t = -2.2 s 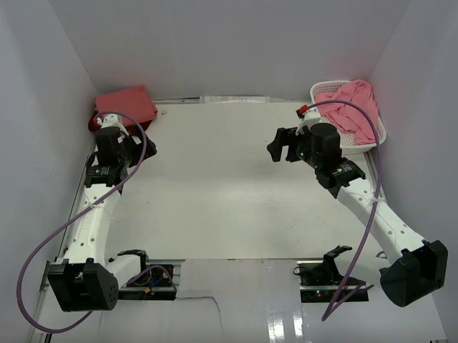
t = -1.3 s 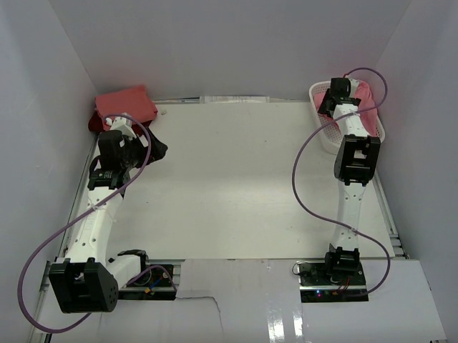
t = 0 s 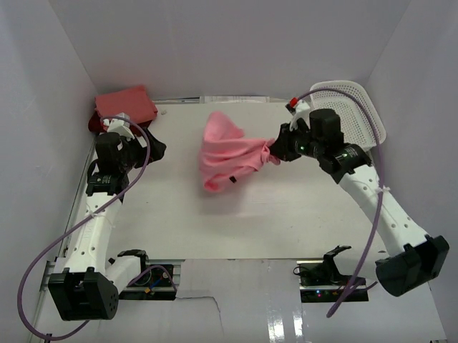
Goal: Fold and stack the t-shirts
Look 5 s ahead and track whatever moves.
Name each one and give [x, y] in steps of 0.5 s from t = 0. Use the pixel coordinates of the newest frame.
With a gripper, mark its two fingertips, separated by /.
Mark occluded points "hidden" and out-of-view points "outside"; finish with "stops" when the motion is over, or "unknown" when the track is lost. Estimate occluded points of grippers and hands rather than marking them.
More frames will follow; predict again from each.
pink t-shirt: [230, 152] [211, 195] [203, 212] [201, 211] [201, 211] [201, 212] [198, 210] [198, 210] [199, 209] [200, 200] [194, 203]
robot's left gripper: [144, 151]/[164, 145] [147, 153]/[167, 147] [162, 175]/[180, 168] [174, 190]/[190, 184] [181, 191]/[181, 191] [173, 191]/[173, 191] [169, 190]/[169, 190] [168, 190]/[168, 190] [168, 190]/[168, 190] [167, 182]/[167, 182] [162, 155]/[162, 155]
robot's right gripper: [268, 150]/[269, 150] [262, 189]/[280, 186] [261, 198]/[278, 194] [258, 190]/[259, 190] [235, 189]/[235, 189] [277, 211]/[279, 210] [269, 207]/[281, 202] [273, 224]/[283, 219] [272, 220]/[272, 220] [237, 137]/[237, 137] [276, 183]/[276, 183]

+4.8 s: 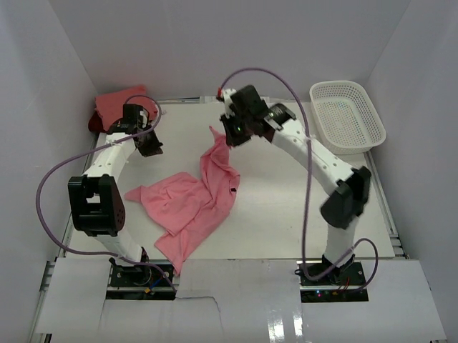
pink t-shirt: [193, 201] [196, 206] [205, 204] [206, 203] [207, 203] [207, 203] [207, 203] [208, 202] [210, 181] [212, 147] [219, 165]
robot's left gripper: [162, 152]/[162, 152] [168, 163]/[168, 163] [194, 172]/[196, 172] [231, 181]/[233, 180] [234, 186]/[234, 186] [216, 180]/[229, 182] [216, 190]/[222, 190] [219, 195]/[219, 195] [215, 144]/[215, 144] [187, 163]/[187, 163] [187, 191]/[206, 189]
robot's right gripper: [229, 143]/[229, 143] [287, 176]/[287, 176] [315, 168]/[315, 168] [316, 169]/[316, 169] [311, 168]/[311, 168] [306, 161]/[306, 161] [306, 161]/[306, 161] [306, 161]/[306, 161] [290, 139]/[290, 139] [289, 149]/[289, 149] [292, 150]/[292, 150]

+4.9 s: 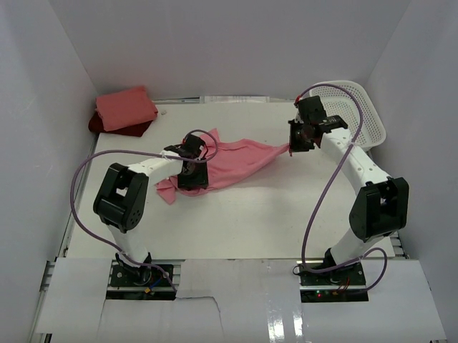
pink t-shirt: [219, 165] [219, 166] [221, 170] [220, 171] [218, 170] [218, 170] [220, 186] [217, 179] stops
robot's left gripper: [190, 190]/[205, 188] [178, 179]/[198, 176] [171, 160]/[190, 155] [176, 175]/[193, 171] [187, 194]/[207, 195] [195, 195]/[198, 195] [207, 214]/[207, 214] [193, 163]/[193, 163] [184, 154]/[197, 144] [198, 167]/[219, 173] [194, 174]/[213, 183]
robot's right gripper: [291, 150]/[291, 150] [297, 157]/[297, 157] [301, 183]/[301, 183] [299, 179]/[299, 179] [292, 156]/[292, 156] [293, 158]/[293, 158] [294, 157]/[294, 157] [294, 157]/[294, 157] [293, 158]/[293, 158] stops

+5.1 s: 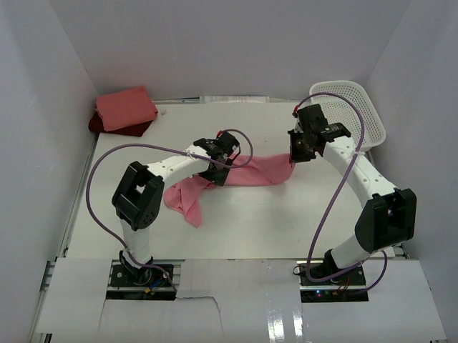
pink t-shirt: [217, 177] [217, 177] [217, 177] [217, 177] [217, 178] [217, 178] [216, 180] [214, 178] [225, 145] [252, 127] [308, 178]
robot's left gripper: [195, 174]/[214, 182] [201, 173]/[214, 179] [207, 169]/[215, 172] [199, 174]/[212, 179] [203, 174]/[218, 179] [209, 175]/[209, 175] [222, 171]/[222, 171] [165, 154]/[165, 154] [188, 124]/[188, 124] [171, 108]/[171, 108] [178, 138]/[179, 138]
robot's right gripper: [291, 161]/[291, 161] [291, 162]/[291, 162] [291, 162]/[291, 162] [292, 164]/[292, 164] [293, 169]/[293, 169] [294, 170]/[294, 170] [294, 171]/[294, 171] [293, 170]/[293, 170] [291, 120]/[291, 120] [344, 70]/[344, 70] [341, 67]/[341, 67]

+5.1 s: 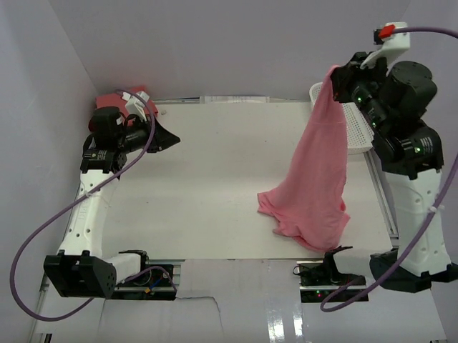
pink t-shirt: [315, 186] [294, 159] [280, 146] [274, 154] [273, 157] [273, 158] [272, 159] [270, 161] [268, 163] [224, 130] [239, 132]
robot's left gripper: [178, 138]/[179, 138] [202, 150]/[206, 149] [223, 150]/[234, 152] [239, 166]/[250, 172] [235, 205]/[248, 219] [231, 208]/[242, 221] [233, 215]/[241, 226] [240, 217]/[241, 218] [214, 163]/[214, 163] [170, 108]/[170, 108] [121, 118]/[121, 118]
robot's right gripper: [332, 69]/[332, 69] [283, 66]/[283, 66] [314, 71]/[314, 71] [294, 83]/[294, 83] [291, 85]/[291, 85] [288, 86]/[288, 86] [286, 88]/[286, 88] [286, 89]/[286, 89] [294, 97]/[294, 97] [304, 78]/[304, 78] [346, 110]/[346, 110]

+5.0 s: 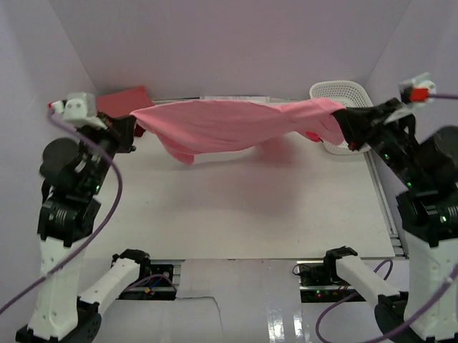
pink t-shirt: [235, 124] [282, 202] [239, 148] [249, 66] [259, 146] [256, 149] [250, 151] [250, 154] [250, 152] [250, 148] [250, 146]
robot's left gripper: [133, 114]/[133, 114] [98, 115]/[98, 115] [177, 71]/[177, 71] [166, 86]/[166, 86] [197, 177]/[197, 177] [182, 179]/[182, 179] [173, 183]/[173, 183] [175, 188]/[175, 188] [178, 175]/[178, 175] [182, 158]/[182, 158] [183, 154]/[183, 154]
robot's right gripper: [334, 105]/[334, 105] [379, 106]/[379, 106] [317, 49]/[317, 49] [330, 77]/[330, 77] [300, 193]/[300, 193] [306, 201]/[306, 201] [312, 198]/[312, 198] [311, 210]/[311, 210] [310, 181]/[310, 181] [303, 146]/[303, 146] [298, 145]/[298, 145]

